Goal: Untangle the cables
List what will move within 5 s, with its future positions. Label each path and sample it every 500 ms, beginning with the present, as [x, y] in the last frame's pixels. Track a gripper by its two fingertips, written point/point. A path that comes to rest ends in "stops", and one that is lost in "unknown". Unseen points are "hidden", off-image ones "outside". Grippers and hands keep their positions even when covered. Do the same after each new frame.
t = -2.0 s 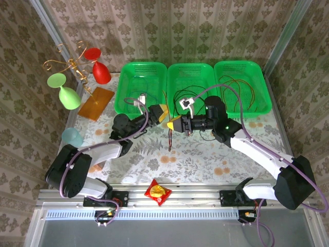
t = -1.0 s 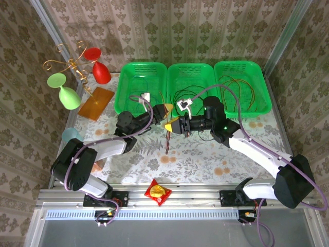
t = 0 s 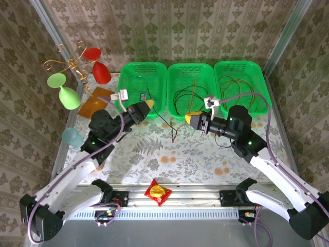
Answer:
black cable: [162, 118] [159, 117] [156, 115] [146, 116] [135, 123] [107, 135] [96, 141] [115, 136] [125, 133] [129, 133] [134, 133]
red cable: [189, 113] [205, 107] [211, 109] [213, 111] [225, 116] [251, 123] [263, 125] [269, 96] [270, 77] [262, 76] [254, 75]
robot's left gripper: [153, 101]/[153, 101] [147, 107]/[147, 107] [134, 107]/[134, 107] [109, 113]/[109, 113] [88, 123]/[88, 123] [76, 129]/[76, 129] [74, 131]/[74, 131] [105, 120]/[105, 120] [124, 114]/[124, 114] [128, 112]/[128, 112] [130, 111]/[130, 111]
robot's right gripper: [186, 116]/[187, 116] [205, 107]/[205, 107] [223, 104]/[223, 104] [238, 104]/[239, 104] [259, 108]/[260, 108] [276, 116]/[277, 116] [277, 119]/[278, 119] [284, 85]/[284, 85] [276, 40]/[277, 40] [281, 24]/[281, 24] [265, 54]/[266, 54]

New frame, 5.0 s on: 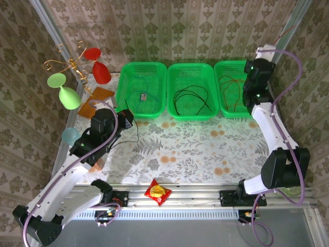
black cable: [134, 133] [136, 133] [136, 133] [135, 133] [140, 130] [164, 105] [180, 78] [181, 55] [184, 62] [192, 94] [193, 97]
red cable: [254, 75] [245, 93] [239, 94] stops
robot's left gripper: [130, 111]/[130, 111] [132, 111]/[132, 111] [133, 111]/[133, 111] [133, 111]/[133, 111] [143, 100]/[143, 100] [161, 72]/[161, 72] [177, 40]/[177, 40] [178, 7]/[178, 7] [182, 30]/[182, 30] [190, 80]/[190, 80] [191, 97]/[191, 97]
robot's right gripper: [264, 55]/[265, 55] [250, 84]/[250, 84] [238, 98]/[239, 98] [235, 101]/[243, 103] [240, 83]/[257, 88] [238, 92]/[257, 98] [238, 96]/[257, 103] stops

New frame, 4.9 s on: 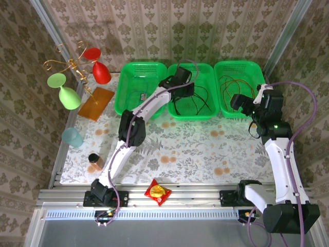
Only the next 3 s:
robot's left gripper: [191, 92]/[191, 92] [186, 92]/[196, 91] [163, 68]/[181, 68] [105, 107]/[124, 103] [91, 127]/[110, 123] [93, 127]/[111, 123] [95, 116]/[113, 114]
robot's right gripper: [236, 97]/[255, 104] [237, 98]/[256, 105] [235, 106]/[254, 112] [226, 118]/[245, 121] [226, 116]/[244, 118] [223, 116]/[241, 117] [223, 113]/[241, 115]

